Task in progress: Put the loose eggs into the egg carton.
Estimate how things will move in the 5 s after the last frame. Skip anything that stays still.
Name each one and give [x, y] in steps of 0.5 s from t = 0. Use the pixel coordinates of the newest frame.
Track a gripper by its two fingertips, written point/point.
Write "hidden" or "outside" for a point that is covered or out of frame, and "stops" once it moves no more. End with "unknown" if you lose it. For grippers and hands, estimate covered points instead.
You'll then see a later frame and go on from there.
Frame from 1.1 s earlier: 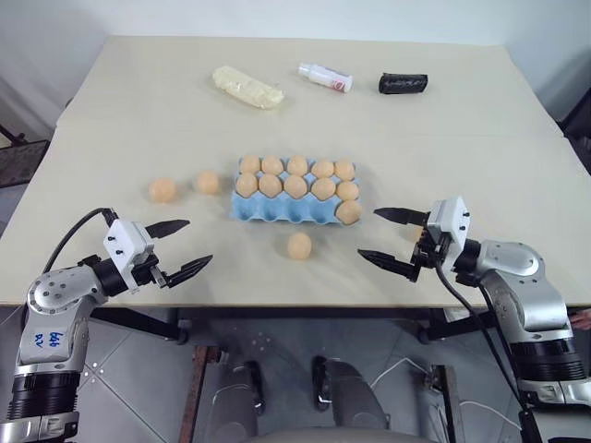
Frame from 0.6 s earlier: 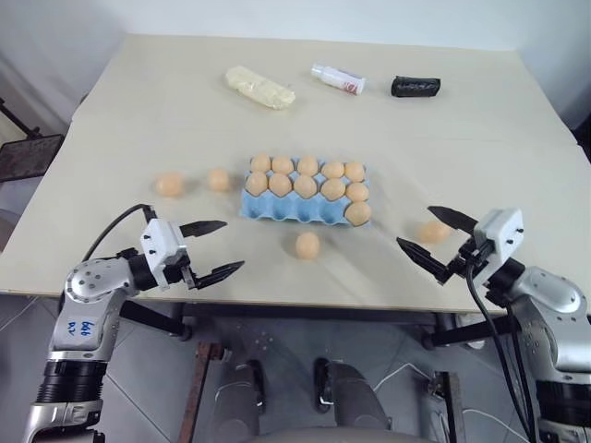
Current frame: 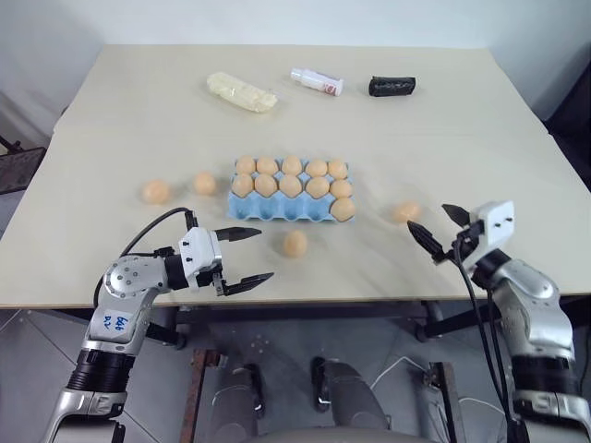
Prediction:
brown egg: [406, 213] [398, 205] [362, 196] [319, 197] [318, 211] [316, 211] [317, 211] [312, 211] stops
brown egg: [295, 244] [293, 244] [293, 245] [295, 246] [295, 247] [293, 246] [293, 248] [287, 235] [281, 210] stops
brown egg: [205, 184] [203, 185] [203, 185] [205, 184] [204, 185] [203, 185] [203, 185] [197, 186] [193, 187] stops
brown egg: [155, 192] [154, 192] [155, 192] [157, 192] [156, 193] [154, 194] [154, 193] [148, 195] [144, 197] stops
left gripper: [262, 232]/[274, 273] [254, 229]/[268, 269] [232, 228]/[252, 265] [208, 230]/[233, 261] [214, 229]/[238, 262] [215, 229]/[237, 262] [191, 234]/[218, 266] [194, 229]/[221, 262] [197, 225]/[225, 259] [174, 225]/[207, 253] [145, 210]/[186, 226]
right gripper: [441, 205]/[407, 221] [415, 193]/[385, 208] [370, 185]/[344, 202] [338, 185]/[314, 211] [369, 203]/[348, 238] [363, 225]/[345, 261] [290, 226]/[279, 264] [278, 219]/[270, 247] [276, 192]/[267, 219] [304, 196]/[291, 231] [341, 212]/[326, 251]

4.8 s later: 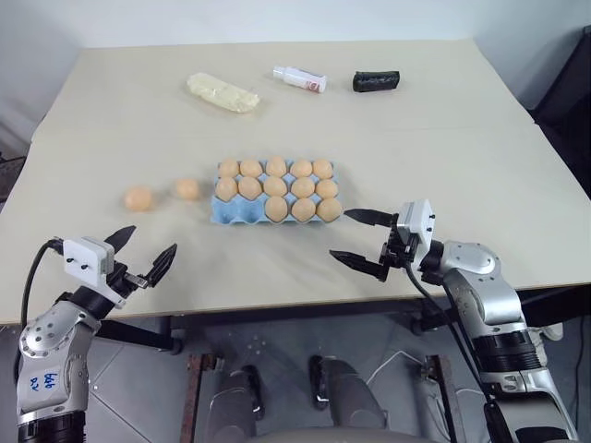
brown egg: [304, 209] [313, 210] [315, 210] [317, 209] [321, 209] [319, 209] [316, 209] [317, 209] [309, 209] stops
brown egg: [276, 209] [285, 209] [287, 207] [290, 207] [294, 207] [293, 207] [289, 207] [290, 207] [282, 208] stops
brown egg: [187, 189] [197, 186] [200, 185] [205, 176] [238, 177] [265, 200] [263, 206] [264, 206] [257, 207] stops
brown egg: [139, 199] [150, 195] [152, 193] [155, 192] [162, 191] [160, 191] [154, 193] [154, 192] [151, 194] [155, 194] [217, 185]
left gripper: [136, 226]/[176, 244] [160, 186]/[199, 199] [178, 179]/[217, 184] [191, 168]/[227, 170] [232, 165]/[260, 177] [260, 172]/[284, 201] [171, 205]/[205, 229] [87, 237]/[133, 242] [135, 182]/[177, 186] [140, 185]/[171, 186] [217, 171]/[237, 183]
right gripper: [343, 212]/[329, 251] [339, 210]/[322, 251] [340, 210]/[322, 249] [341, 208]/[321, 247] [342, 206]/[322, 244] [345, 204]/[323, 242] [339, 205]/[320, 245] [330, 205]/[315, 249] [329, 202]/[312, 243] stops

